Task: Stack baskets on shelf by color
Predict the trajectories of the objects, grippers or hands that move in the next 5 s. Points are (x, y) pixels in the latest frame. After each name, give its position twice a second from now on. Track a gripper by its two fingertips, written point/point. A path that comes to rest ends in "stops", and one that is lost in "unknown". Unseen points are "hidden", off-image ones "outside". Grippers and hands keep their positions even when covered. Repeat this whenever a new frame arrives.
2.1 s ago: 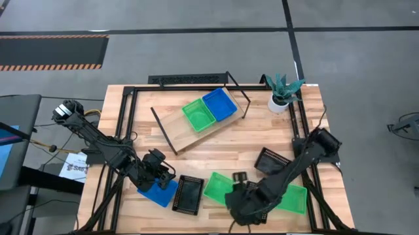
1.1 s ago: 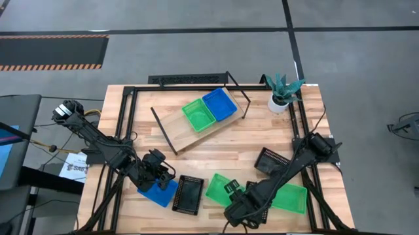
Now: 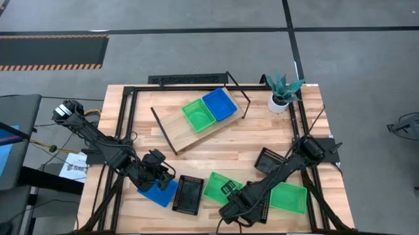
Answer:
green plastic basket: (222, 189) (230, 180) (217, 133) (204, 107) (197, 105) (196, 109) (197, 110) (197, 108) (198, 111) stops
robot's left gripper: (169, 170)/(175, 177) (169, 170)/(175, 176) (169, 168)/(176, 174) (169, 166)/(176, 171) (169, 164)/(176, 169) (168, 163)/(175, 168) (168, 163)/(175, 168) (168, 163)/(175, 168) (168, 163)/(175, 168) (168, 164)/(175, 169) (168, 165)/(174, 172)
robot's right gripper: (239, 207)/(234, 200) (237, 195)/(237, 194) (226, 154)/(226, 154) (207, 120)/(207, 119) (204, 123)/(203, 123) (204, 125)/(203, 123) (205, 124)/(203, 122) (205, 123)/(204, 121) (205, 123)/(203, 119) (209, 123)/(207, 116) (237, 167)/(242, 160)

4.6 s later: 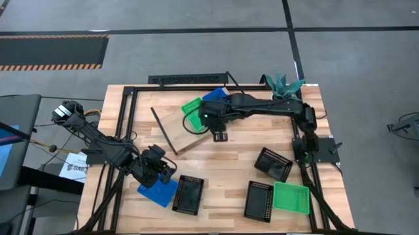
black plastic basket: (259, 202) (259, 202) (259, 202) (259, 202) (259, 202) (259, 202) (259, 202) (259, 202) (259, 202) (245, 183) (211, 137)
robot's right gripper: (212, 127)/(212, 119) (246, 178)/(251, 172) (283, 212)/(291, 208) (274, 210)/(280, 204) (257, 191)/(264, 186) (259, 201)/(264, 196) (256, 228)/(258, 221) (255, 223)/(257, 214) (254, 225)/(255, 215) (250, 217)/(250, 216) (216, 171)/(216, 170)

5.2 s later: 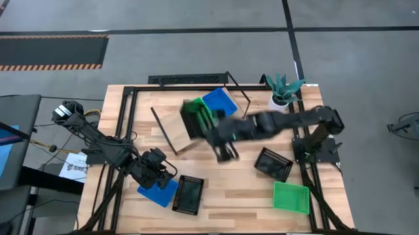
black plastic basket: (198, 119) (179, 108) (176, 118) (177, 122) (177, 126) (175, 130) stops
robot's left gripper: (166, 169)/(173, 176) (164, 169)/(171, 175) (163, 169)/(170, 175) (164, 169)/(171, 175) (164, 168)/(171, 174) (163, 169)/(171, 174) (155, 144)/(161, 146) (154, 141)/(154, 141) (155, 136)/(155, 136) (158, 135)/(158, 135) (159, 131)/(159, 131)
robot's right gripper: (202, 139)/(202, 139) (184, 125)/(184, 124) (180, 135)/(180, 134) (185, 138)/(185, 137) (186, 139)/(184, 136) (185, 138)/(182, 129) (198, 135)/(197, 127) (203, 133)/(203, 127) (204, 136)/(203, 130) (203, 131)/(203, 125) (203, 131)/(203, 124)

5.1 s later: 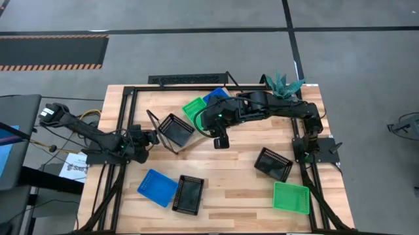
robot's left gripper: (158, 130)/(158, 130) (162, 134)/(162, 134) (162, 134)/(162, 134) (160, 130)/(160, 130) (165, 138)/(165, 138) (161, 129)/(161, 129) (163, 137)/(163, 137) (160, 129)/(160, 129) (164, 133)/(164, 133) (162, 126)/(162, 126) (166, 135)/(166, 135)

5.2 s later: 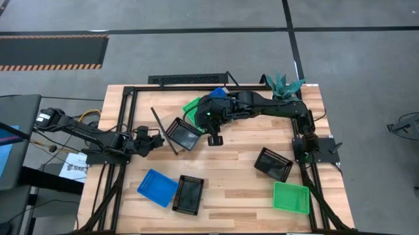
robot's left gripper: (165, 140)/(165, 140) (169, 138)/(169, 138) (169, 131)/(169, 131) (171, 137)/(171, 137) (164, 154)/(164, 154) (164, 155)/(164, 155) (164, 154)/(164, 154) (163, 128)/(163, 128) (163, 130)/(163, 130) (167, 127)/(167, 127) (171, 127)/(171, 127)
robot's right gripper: (200, 129)/(200, 123) (200, 133)/(200, 127) (199, 135)/(198, 130) (197, 158)/(195, 152) (195, 166)/(193, 161) (191, 157)/(190, 152) (189, 148)/(188, 143) (196, 137)/(196, 132) (206, 127)/(206, 120) (207, 130)/(207, 124) (208, 130)/(208, 124)

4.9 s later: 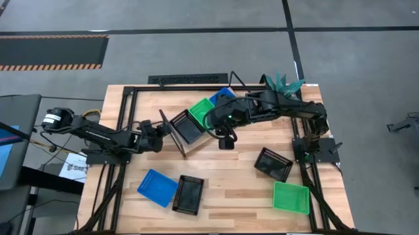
robot's left gripper: (169, 125)/(169, 125) (171, 130)/(171, 130) (169, 127)/(169, 127) (170, 127)/(170, 127) (172, 127)/(172, 127) (174, 125)/(174, 125) (176, 137)/(176, 137) (163, 158)/(163, 158) (164, 164)/(164, 165) (165, 158)/(166, 160) (165, 158)/(166, 160)
robot's right gripper: (208, 130)/(208, 124) (208, 130)/(208, 124) (208, 132)/(208, 126) (208, 132)/(208, 126) (208, 132)/(208, 126) (208, 132)/(208, 126) (215, 134)/(215, 127) (227, 153)/(229, 147) (255, 186)/(264, 176) (271, 190)/(282, 187) (267, 196)/(275, 195)

